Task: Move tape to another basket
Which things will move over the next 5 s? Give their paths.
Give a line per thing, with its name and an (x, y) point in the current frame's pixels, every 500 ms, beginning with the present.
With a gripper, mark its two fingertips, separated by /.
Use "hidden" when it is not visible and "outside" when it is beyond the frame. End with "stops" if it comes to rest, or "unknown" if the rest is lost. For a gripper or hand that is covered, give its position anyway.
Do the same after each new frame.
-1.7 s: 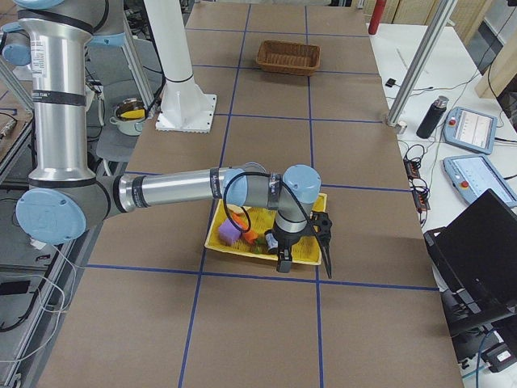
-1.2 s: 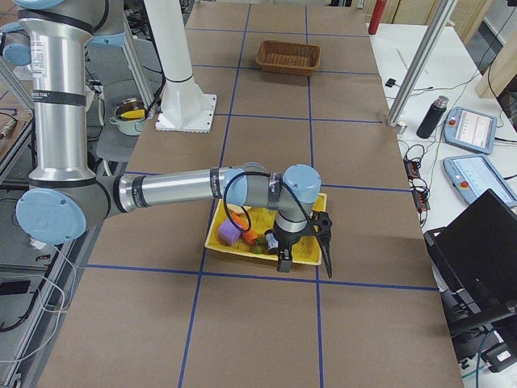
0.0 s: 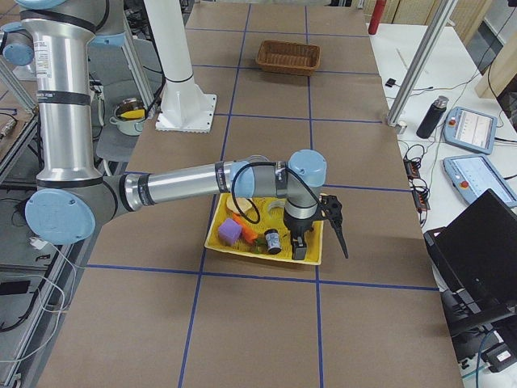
robot's right gripper: (291, 231)/(295, 257) (297, 213)/(305, 237) (292, 201)/(304, 222) (286, 192)/(301, 210) (282, 192)/(297, 208) (281, 200)/(298, 216) (281, 203)/(298, 219) (280, 207)/(296, 223) (284, 216)/(289, 220) (288, 213)/(292, 217) (296, 193)/(300, 198)

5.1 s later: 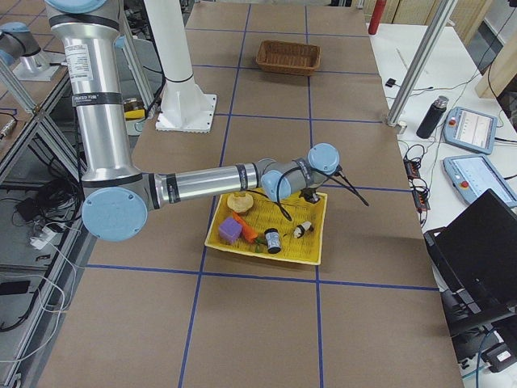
yellow tape roll: hidden hidden (313, 96) (309, 84) (304, 66) (297, 53) (286, 48) (276, 44) (272, 40) (270, 37) (269, 36)
robot's left gripper: outside outside outside/(315, 0) (314, 9)/(318, 6) (320, 16)/(326, 9) (317, 24)/(327, 13) (297, 38)/(309, 27) (289, 39)/(302, 28) (283, 32)/(296, 18) (276, 30)/(290, 14) (274, 29)/(288, 12)
robot's right gripper: (297, 189)/(301, 193) (311, 146)/(313, 151) (318, 114)/(319, 120) (315, 91)/(315, 96) (304, 71)/(304, 76) (294, 61)/(293, 66) (287, 58)/(286, 64) (276, 55)/(276, 60) (271, 50)/(271, 55) (269, 48)/(269, 53) (269, 47)/(269, 52)

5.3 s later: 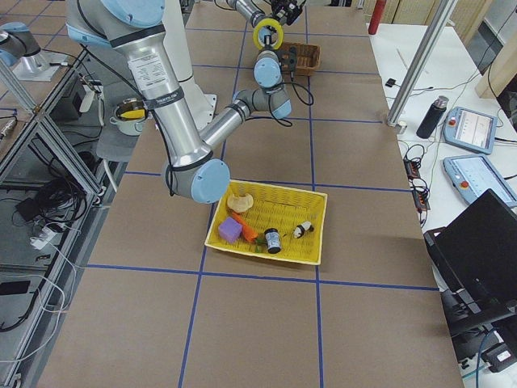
yellow tape roll: (268, 35) (268, 35) (268, 35) (268, 35) (268, 35) (268, 35) (268, 35) (268, 36) (268, 36) (277, 34) (292, 32)
robot's left gripper: (272, 30)/(287, 13) (270, 32)/(285, 14) (269, 32)/(283, 16) (269, 33)/(279, 20) (270, 32)/(278, 22) (271, 31)/(277, 25) (272, 30)/(276, 26) (272, 30)/(275, 26) (272, 30)/(276, 26) (277, 27)/(281, 22) (290, 24)/(292, 19)
robot's right gripper: (268, 46)/(268, 51) (268, 45)/(268, 51) (268, 46)/(268, 51) (268, 46)/(268, 51) (268, 46)/(268, 51) (269, 46)/(269, 52) (269, 46)/(269, 52) (270, 41)/(270, 56) (270, 38)/(270, 61) (272, 47)/(272, 70) (294, 63)/(294, 88)

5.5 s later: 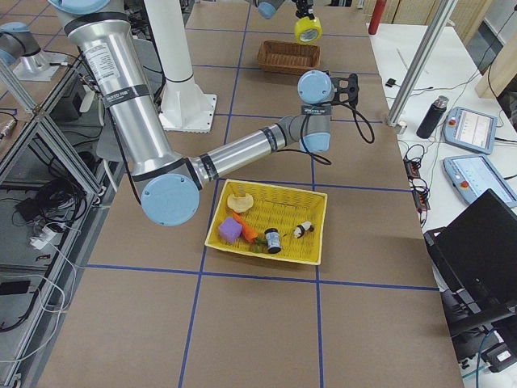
yellow tape roll: (308, 30) (307, 21) (306, 12) (298, 24) (295, 37) (295, 49) (292, 53) (289, 57) stops
robot's left gripper: (308, 23)/(309, 19) (309, 18)/(310, 17) (307, 10)/(308, 12) (296, 26)/(297, 29) (292, 44)/(293, 47) (294, 54)/(295, 57) (292, 56)/(292, 59) (287, 50)/(288, 60) (292, 26)/(291, 37) outside/(296, 5) outside
robot's right gripper: (327, 83)/(328, 109) (349, 120)/(351, 147) (354, 161)/(361, 185) (325, 181)/(334, 202) (310, 185)/(318, 206) (304, 182)/(310, 204) (303, 181)/(309, 203) (302, 180)/(308, 202) (300, 179)/(303, 202) (302, 180)/(304, 205) (302, 192)/(303, 218)

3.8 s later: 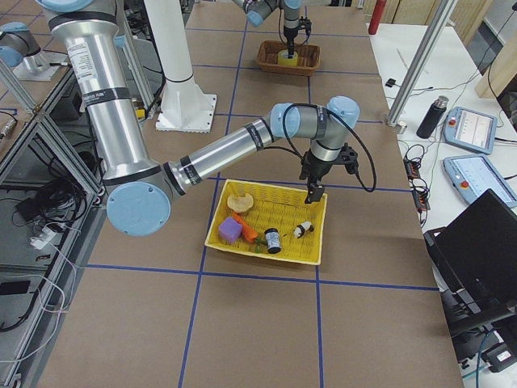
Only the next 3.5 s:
robot's left gripper: (287, 42)/(288, 54) (296, 7)/(295, 18) outside outside outside outside stops
robot's right gripper: (301, 180)/(305, 202) (299, 178)/(302, 202) (304, 185)/(306, 210) (294, 204)/(296, 231) (280, 228)/(281, 255) (279, 230)/(281, 258) stops

